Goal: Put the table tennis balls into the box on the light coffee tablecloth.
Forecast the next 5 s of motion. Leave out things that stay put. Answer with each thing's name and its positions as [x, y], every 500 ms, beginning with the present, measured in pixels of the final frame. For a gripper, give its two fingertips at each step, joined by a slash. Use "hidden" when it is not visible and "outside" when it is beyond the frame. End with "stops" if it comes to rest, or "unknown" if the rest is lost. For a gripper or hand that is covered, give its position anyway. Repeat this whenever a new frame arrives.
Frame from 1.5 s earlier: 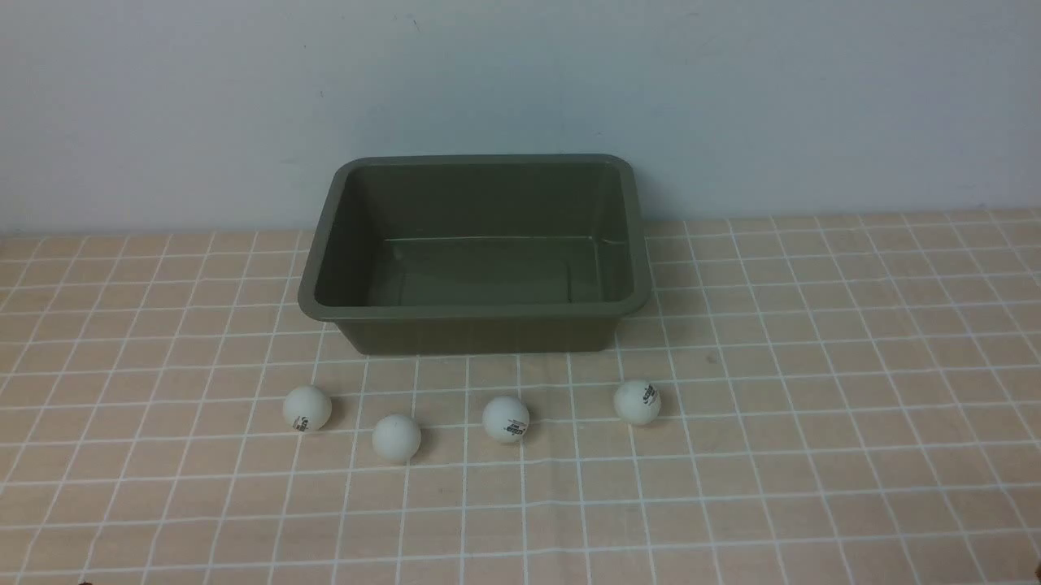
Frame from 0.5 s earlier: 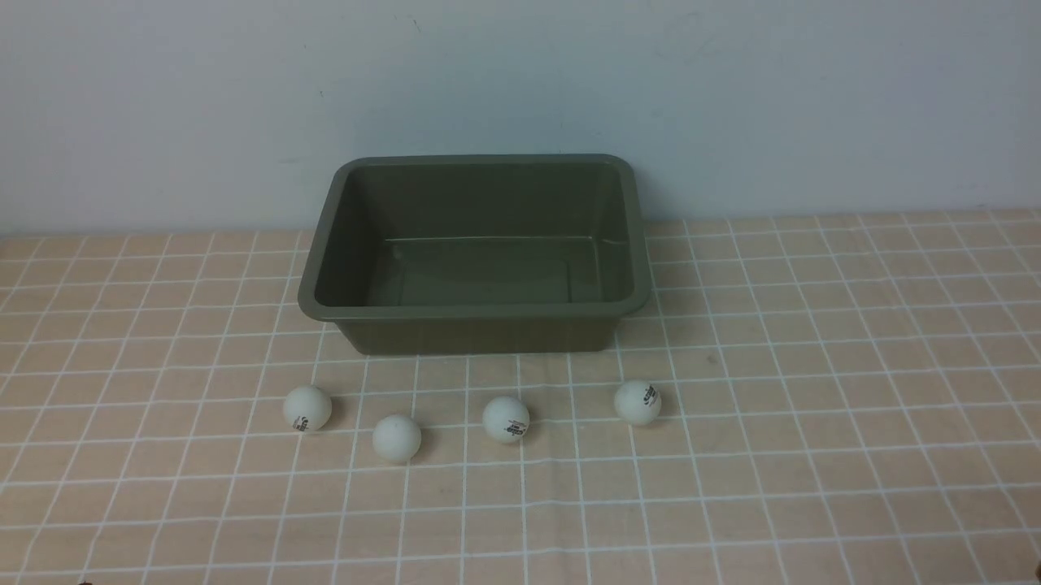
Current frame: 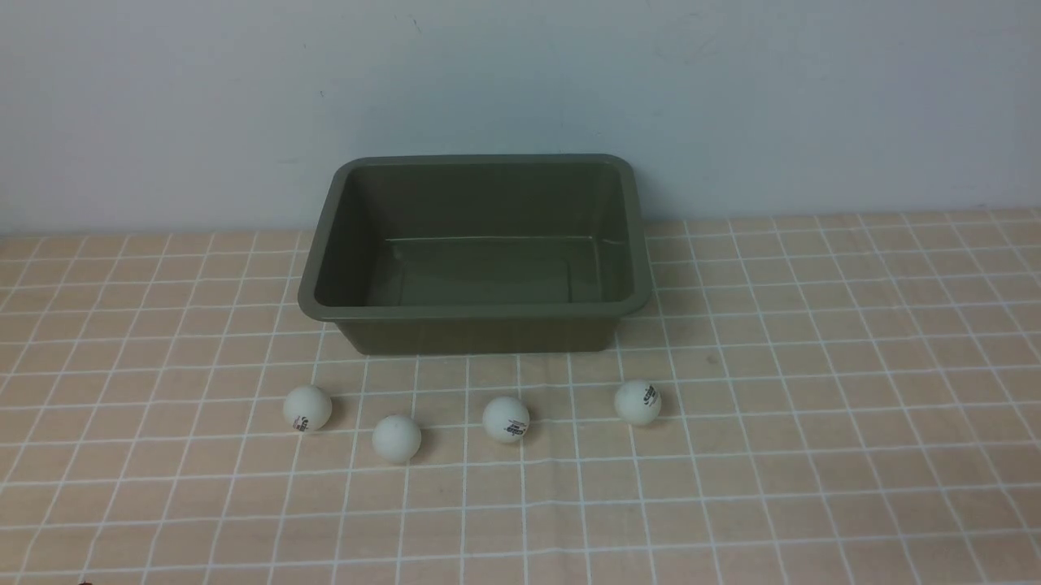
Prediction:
white table tennis ball: [307, 408] [307, 409] [306, 409] [304, 409] [299, 409] [292, 409] [286, 408] [283, 409] [280, 411] [283, 407] [300, 295]
robot's left gripper: outside outside outside [25, 548]/[84, 537] [15, 526]/[68, 512] [37, 473]/[108, 483] [150, 380]/[202, 406] [230, 360]/[265, 377] [247, 378]/[279, 394] [268, 394]/[294, 407] [268, 297]/[294, 310]
robot's right gripper: outside outside outside outside outside outside [950, 513]/[1013, 456] [953, 521]/[1017, 463] [960, 500]/[1026, 444] stops

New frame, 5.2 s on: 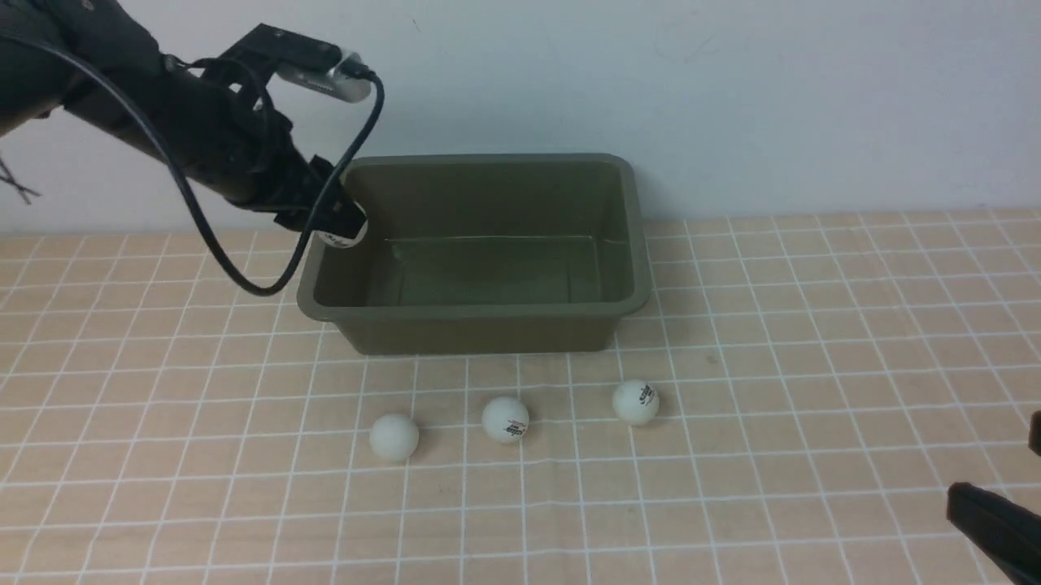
white table tennis ball: [343, 226] [381, 290] hidden [455, 323] hidden hidden [416, 320] stops
white table tennis ball: [395, 437] [395, 437] [395, 437] [395, 437] [395, 437] hidden [483, 258] [479, 285] [472, 317] [466, 318] [462, 317]
robot's left gripper: [336, 211]/[359, 223] [305, 159]/[351, 180] [191, 46]/[229, 56] [307, 403]/[335, 422] [363, 417]/[400, 437] [379, 427]/[415, 445] [458, 337]/[483, 350] [457, 232]/[484, 249] [393, 114]/[433, 137] [246, 98]/[296, 120] [250, 16]/[294, 33]
robot's right gripper: [961, 496]/[1028, 441] [959, 500]/[1025, 445] [962, 496]/[1027, 442] [962, 496]/[1027, 443] [957, 505]/[1021, 450] [957, 505]/[1021, 450] [958, 504]/[1020, 451] [956, 509]/[1016, 456] [929, 512]/[985, 455] [868, 333]/[915, 287] [739, 389]/[776, 358]

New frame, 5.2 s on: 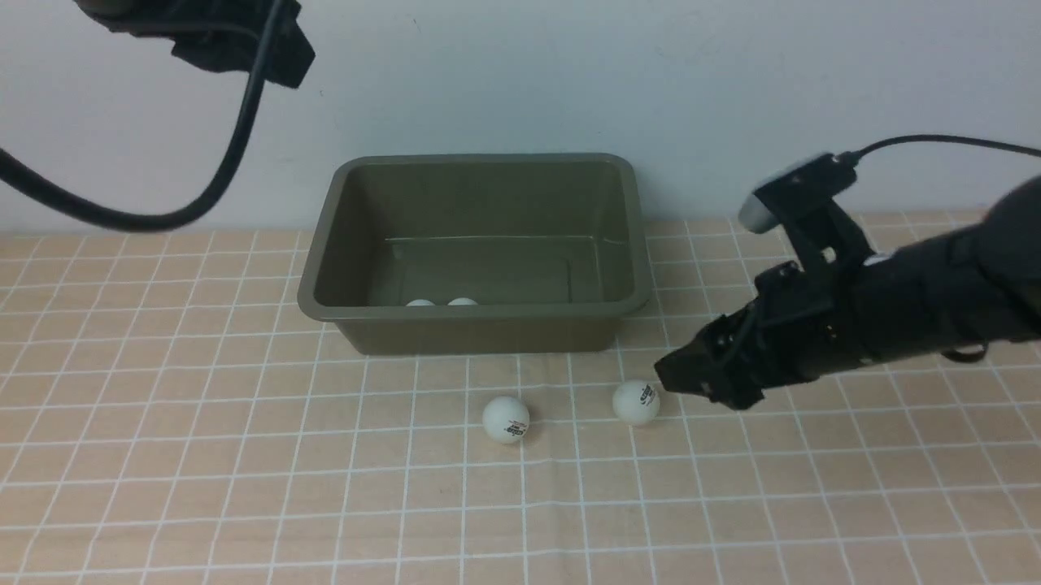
white table tennis ball: [636, 401] [636, 401] hidden hidden [672, 258] [568, 229] hidden hidden [506, 320] hidden hidden
robot's left gripper: [254, 55]/[295, 74] [265, 82]/[303, 100] [273, 83]/[310, 100] [274, 83]/[311, 100] [274, 83]/[311, 100] [274, 83]/[311, 100] [273, 83]/[311, 100] outside/[132, 18] outside/[103, 12] [129, 3]/[179, 26] [135, 4]/[183, 26]
robot's right gripper: [666, 374]/[705, 350] [641, 383]/[679, 361] [629, 412]/[669, 388] [632, 409]/[663, 392] [652, 269]/[685, 247] [551, 248]/[579, 227] [592, 146]/[636, 116] [544, 269]/[594, 244] [511, 374]/[565, 344] [501, 439]/[549, 409] [483, 430]/[529, 402]

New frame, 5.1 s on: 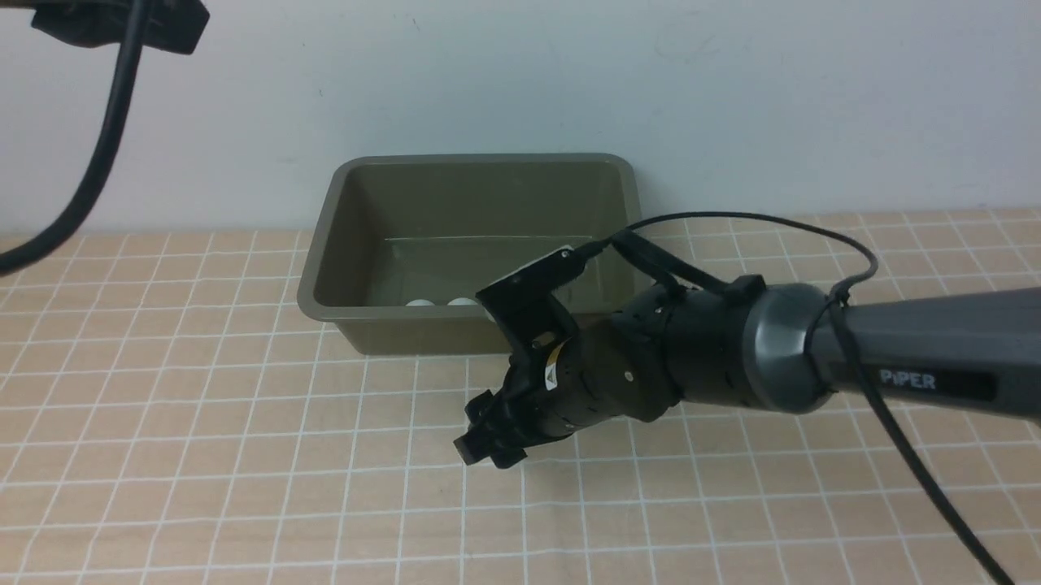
white table tennis ball: hidden hidden hidden [574, 185] [573, 292] hidden hidden hidden hidden hidden hidden
robot's left gripper: [135, 4]/[184, 26] [135, 4]/[184, 26] [135, 4]/[183, 27] [165, 8]/[212, 29] [184, 11]/[230, 30] [279, 57]/[318, 73] [370, 96]/[402, 110] [382, 95]/[414, 108] stops
robot's right gripper: [483, 434]/[529, 406] [486, 437]/[520, 414] [482, 314]/[513, 279] [569, 214]/[603, 190] [559, 196]/[609, 164] outside outside [1007, 449]/outside [975, 526]/outside [983, 582]/outside [998, 572]/outside

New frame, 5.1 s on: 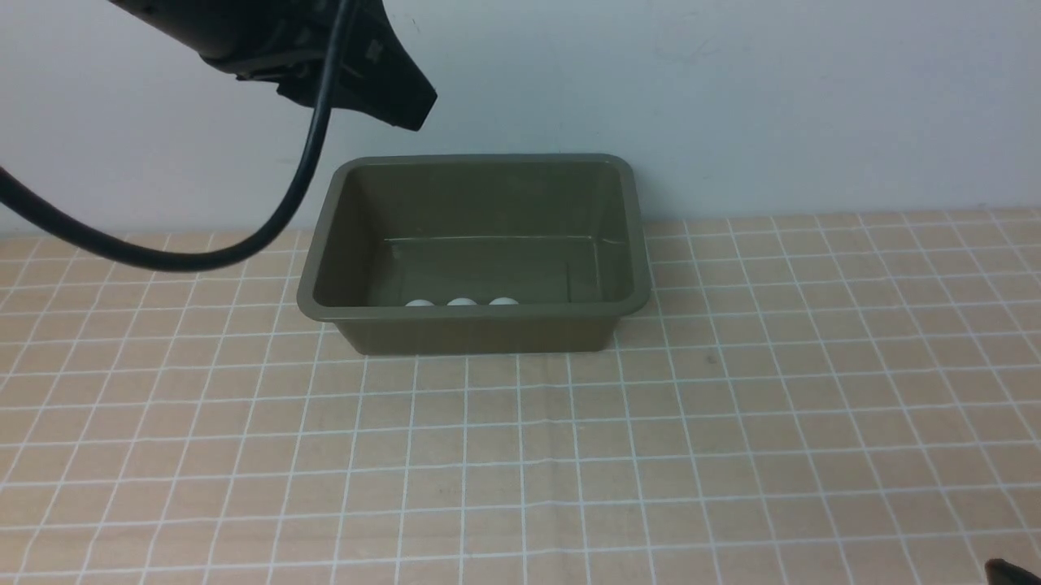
robot's left gripper: [383, 94]/[415, 108] [383, 94]/[415, 108] [383, 94]/[415, 108] [383, 94]/[415, 108] [383, 94]/[415, 108] [383, 94]/[415, 108] [388, 93]/[419, 107] [390, 93]/[421, 106] [390, 93]/[421, 106] [448, 73]/[478, 81] [474, 57]/[504, 64]
robot's right gripper: [1006, 574]/outside [1026, 573]/outside [1026, 573]/outside [1022, 576]/outside [1013, 560]/outside [1020, 560]/outside [1036, 568]/outside [1039, 494]/outside [997, 504]/outside stops

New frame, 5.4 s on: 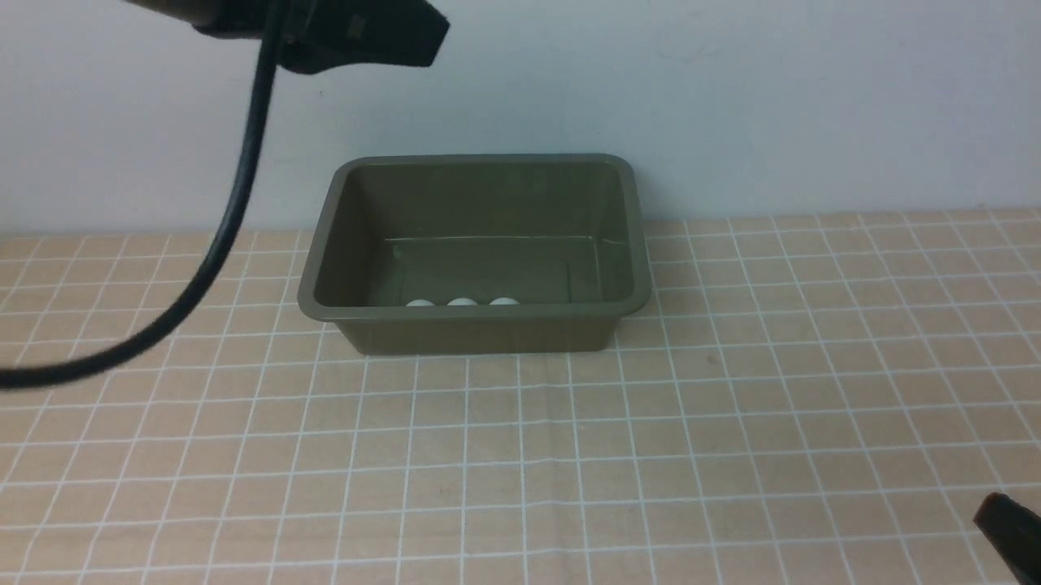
robot's left gripper: [390, 16]/[422, 37] [75, 365]/[121, 381] [4, 474]/[60, 490] outside/[51, 542] outside outside stops
robot's right gripper: [996, 505]/outside [996, 505]/outside [996, 505]/outside [996, 505]/outside [996, 505]/outside [996, 505]/outside [996, 505]/outside [998, 503]/outside outside outside outside

